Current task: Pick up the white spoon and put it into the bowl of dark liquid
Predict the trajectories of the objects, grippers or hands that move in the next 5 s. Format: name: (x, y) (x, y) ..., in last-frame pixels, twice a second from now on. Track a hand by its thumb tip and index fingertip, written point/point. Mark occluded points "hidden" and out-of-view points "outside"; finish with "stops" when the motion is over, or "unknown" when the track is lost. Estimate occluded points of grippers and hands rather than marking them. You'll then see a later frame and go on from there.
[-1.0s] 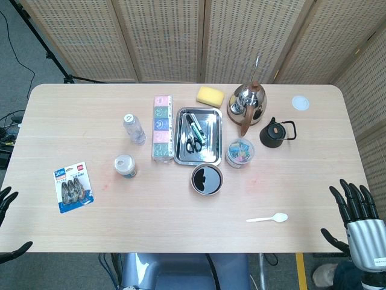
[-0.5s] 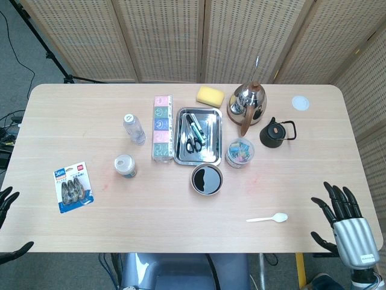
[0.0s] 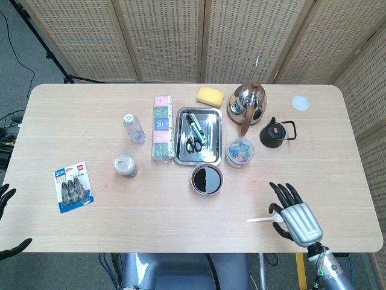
white plastic spoon: (268, 218) (268, 218) (268, 218) (268, 219) (268, 219) (267, 216) (262, 211) (241, 195) (206, 181) (190, 178) (194, 177)
left robot hand: (31, 239)/(16, 190) (30, 239)/(14, 189) (31, 239)/(15, 189) (31, 238)/(14, 188) (30, 238)/(14, 188) (30, 238)/(14, 188) (30, 238)/(13, 188) (30, 238)/(13, 188) (28, 236)/(10, 187) (27, 234)/(8, 184) (25, 231)/(5, 180)
right robot hand: (274, 223)/(270, 212) (264, 223)/(261, 216) (262, 224)/(259, 218) (258, 223)/(256, 217) (258, 222)/(256, 218) (257, 222)/(255, 218) (253, 217)/(251, 212) (236, 200)/(234, 195) (199, 184)/(197, 179) (184, 180)/(182, 175) (189, 179)/(187, 174)

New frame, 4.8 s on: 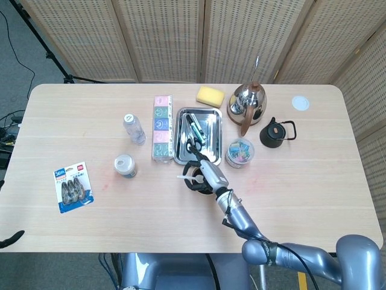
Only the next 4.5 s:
white plastic spoon: (191, 178) (198, 175) (204, 177) (203, 180) (201, 174) (203, 180) (203, 178) (207, 178) (207, 181) (198, 180)
right robot hand: (186, 180)/(184, 175) (193, 177)/(191, 172) (199, 179)/(197, 174) (198, 182)/(196, 177) (197, 176)/(195, 171) (200, 181)/(198, 176) (200, 179)/(198, 174) (204, 179)/(203, 173) (204, 182)/(203, 177) (204, 188)/(204, 148)

